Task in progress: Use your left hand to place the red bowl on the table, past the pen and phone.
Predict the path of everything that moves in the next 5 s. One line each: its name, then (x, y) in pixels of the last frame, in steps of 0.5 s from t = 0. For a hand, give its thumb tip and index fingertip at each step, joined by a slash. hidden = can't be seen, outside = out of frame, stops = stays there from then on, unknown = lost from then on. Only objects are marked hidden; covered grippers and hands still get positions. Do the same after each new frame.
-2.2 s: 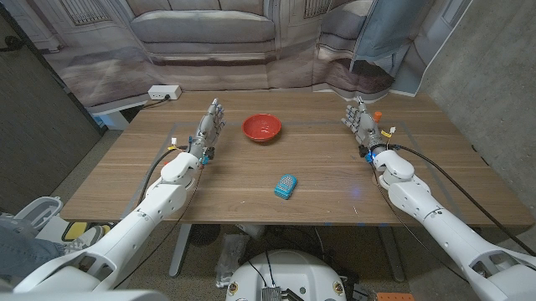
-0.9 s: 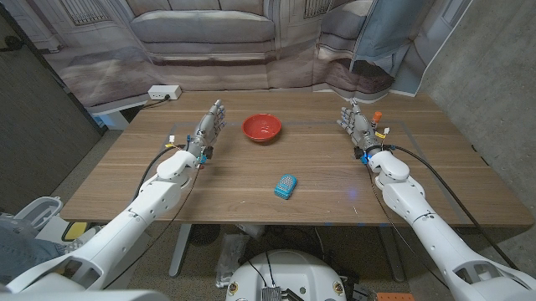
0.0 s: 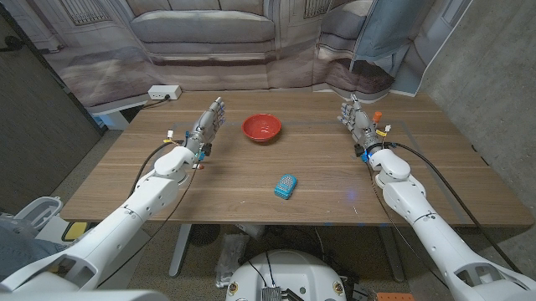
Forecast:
left robot hand: (220, 98)/(223, 104) (221, 96)/(224, 101) (226, 94)/(229, 99) (232, 93)/(234, 96) (237, 93)/(238, 96) (243, 94)/(241, 96) (248, 96)/(245, 96) (251, 100)/(247, 98) (253, 104)/(248, 100) (255, 106)/(249, 100) (256, 108)/(249, 101)

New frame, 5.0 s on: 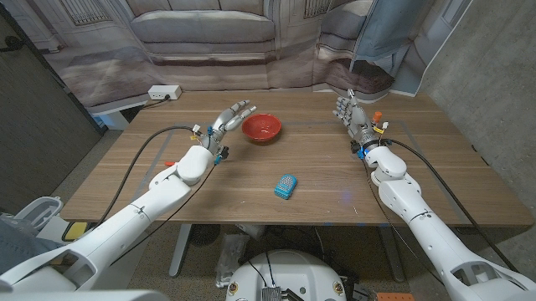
left robot hand: (256, 108)/(249, 101) (258, 108)/(250, 100) (261, 109)/(251, 100) (263, 109)/(253, 99) (265, 112)/(254, 99) (267, 115)/(254, 100) (270, 119)/(256, 100) (273, 122)/(257, 100) (273, 125)/(257, 102) (272, 129)/(257, 104) (271, 132)/(258, 107)

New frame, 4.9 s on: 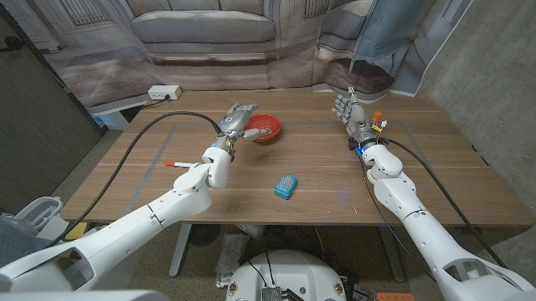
left robot hand: (271, 131)/(257, 106) (272, 133)/(259, 108) (272, 136)/(260, 112) (272, 140)/(261, 115) (271, 143)/(261, 119) (270, 144)/(262, 120) (270, 147)/(263, 122) stops

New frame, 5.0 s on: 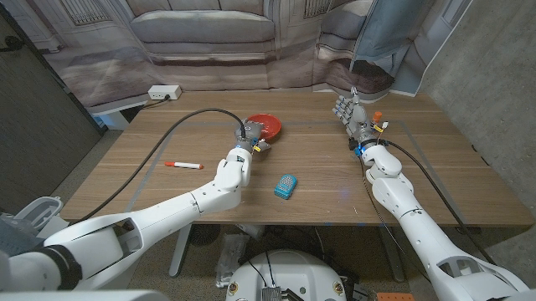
left robot hand: (271, 147)/(264, 126) (270, 148)/(265, 130) (269, 146)/(265, 132) (266, 143)/(264, 134) (265, 141)/(264, 133) (265, 139)/(266, 133) (266, 139)/(267, 133) (266, 139)/(268, 133) (266, 140)/(268, 133) (266, 137)/(267, 130) (265, 134)/(266, 127)

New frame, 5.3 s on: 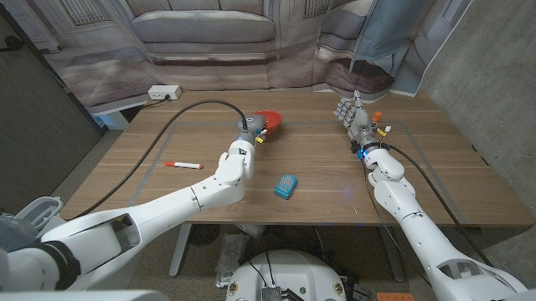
red bowl: (263, 123) (261, 120) (259, 119) (255, 118) (248, 119) (243, 119) (238, 120) (231, 121) (225, 122) (218, 122) (209, 121)
left robot hand: (265, 133)/(265, 125) (260, 132)/(263, 121) (257, 130)/(260, 119) (252, 130)/(255, 118) (246, 131)/(250, 119) (241, 132)/(244, 119) (236, 133)/(238, 120) (230, 133)/(232, 121) (224, 134)/(226, 122) (217, 135)/(219, 123) (209, 135)/(210, 123)
right robot hand: (357, 91)/(342, 100) (357, 90)/(342, 100) (356, 89)/(341, 99) (354, 89)/(340, 99) (353, 89)/(339, 99) (351, 89)/(338, 99) (350, 89)/(336, 98) (348, 88)/(334, 98) (346, 87)/(333, 97) stops

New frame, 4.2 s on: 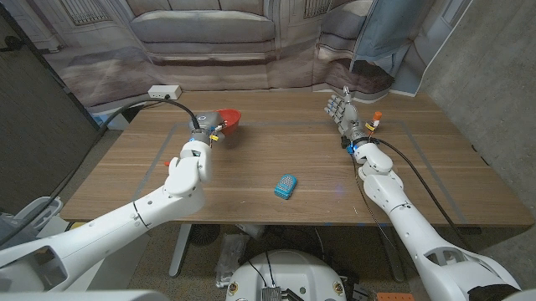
red bowl: (223, 122) (214, 122) (205, 121) (197, 122) (190, 123) (184, 122) (180, 120) (179, 118) (177, 119) (175, 123) (178, 126)
left robot hand: (222, 135)/(224, 123) (214, 135)/(215, 123) (205, 135)/(207, 123) (198, 136)/(198, 123) (191, 136)/(191, 123) (185, 134)/(184, 122) (183, 133)/(181, 121) (183, 131)/(181, 119) (181, 131)/(178, 119) (180, 133)/(177, 122) (183, 137)/(181, 126)

